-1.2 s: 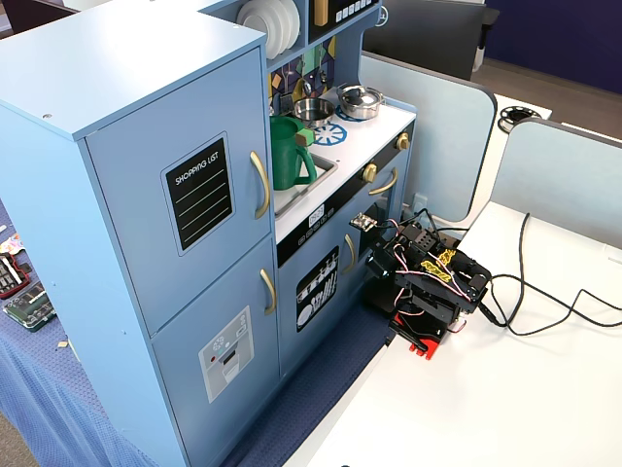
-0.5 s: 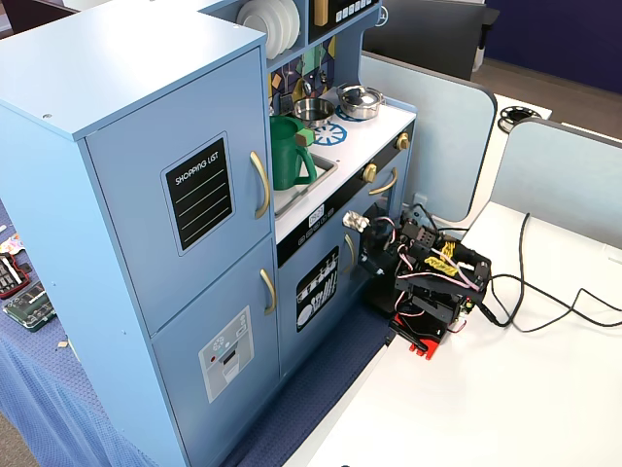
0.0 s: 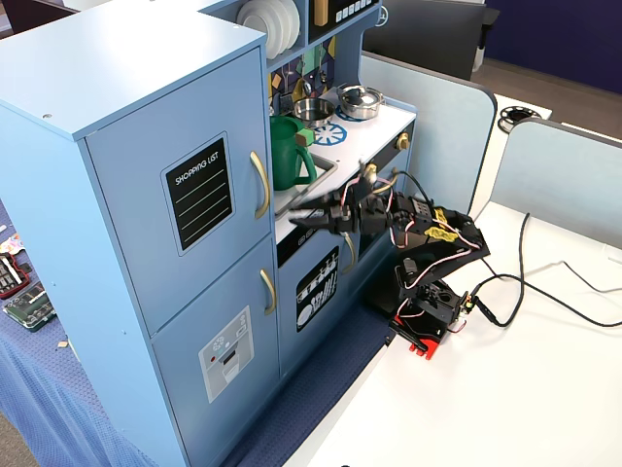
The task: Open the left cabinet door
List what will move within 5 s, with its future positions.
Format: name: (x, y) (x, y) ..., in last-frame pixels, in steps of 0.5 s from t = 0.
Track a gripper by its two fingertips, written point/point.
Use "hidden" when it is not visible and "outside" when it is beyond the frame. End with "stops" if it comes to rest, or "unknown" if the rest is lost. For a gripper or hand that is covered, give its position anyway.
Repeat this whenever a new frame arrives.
blue cabinet door with shopping list: (191, 185) (191, 185) (194, 186) (207, 193) (213, 200) (215, 201) (221, 208) (228, 221) (230, 226) stops
black robot gripper: (290, 208)/(289, 221) (272, 185)/(274, 207) (266, 187)/(270, 208) (270, 215)/(278, 242) (301, 215)/(310, 239) (321, 190)/(325, 209) (302, 205)/(302, 222) (304, 215)/(304, 230) (320, 231)/(321, 244) (346, 250)/(350, 261) (366, 265)/(372, 274)

